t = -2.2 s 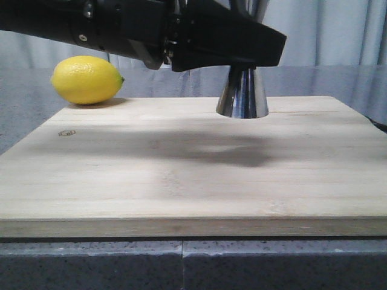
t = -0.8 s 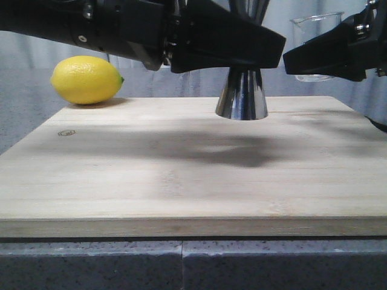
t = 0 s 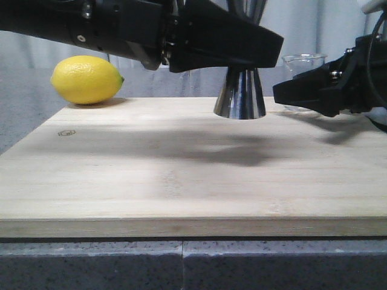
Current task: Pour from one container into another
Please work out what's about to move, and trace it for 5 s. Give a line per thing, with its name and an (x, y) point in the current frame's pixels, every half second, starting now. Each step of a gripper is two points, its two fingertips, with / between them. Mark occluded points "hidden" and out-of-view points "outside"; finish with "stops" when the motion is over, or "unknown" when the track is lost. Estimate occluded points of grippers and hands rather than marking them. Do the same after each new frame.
steel double-cone jigger: (244, 39) (244, 39) (244, 39) (244, 39) (244, 39) (244, 39) (241, 38) (238, 38) (229, 38) (193, 36) (177, 36)
robot's left gripper: (278, 49)/(281, 50) (278, 50)/(281, 50) (277, 50)/(281, 50) (277, 50)/(281, 50) (277, 50)/(281, 50) (277, 50)/(281, 50) (276, 50)/(279, 50) (269, 49)/(272, 49) (266, 49)/(269, 49) (219, 44)/(221, 45) (201, 42)/(203, 43)
robot's right gripper: (278, 93)/(292, 86) (275, 97)/(289, 90) (276, 97)/(290, 90) (276, 97)/(290, 91) (276, 99)/(291, 91) (275, 101)/(299, 92) (274, 101)/(300, 94) (279, 65)/(306, 61) (290, 5)/(320, 1) outside outside

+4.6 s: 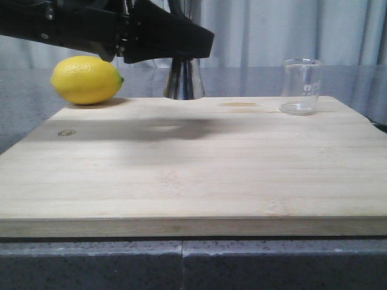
steel double-cone jigger: (184, 36) (175, 36) (163, 44) (153, 58) (147, 64) (144, 71) (141, 79) stops
robot's left gripper: (211, 43)/(213, 44) (201, 42)/(203, 44) (187, 49)/(188, 50) (181, 68)/(182, 70) (170, 74)/(171, 77) (167, 85)/(168, 87) (166, 88)/(167, 90) (164, 90)/(166, 92) (164, 91)/(166, 93) (164, 91)/(166, 95) (163, 91)/(168, 98)

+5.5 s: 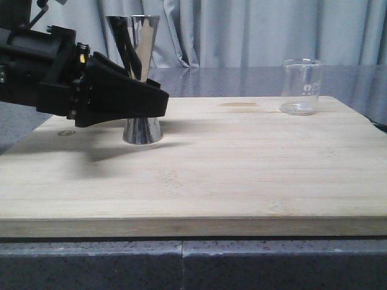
robot's left gripper: (161, 95)/(165, 103) (130, 84)/(130, 90) (74, 22)/(76, 21) outside outside stops

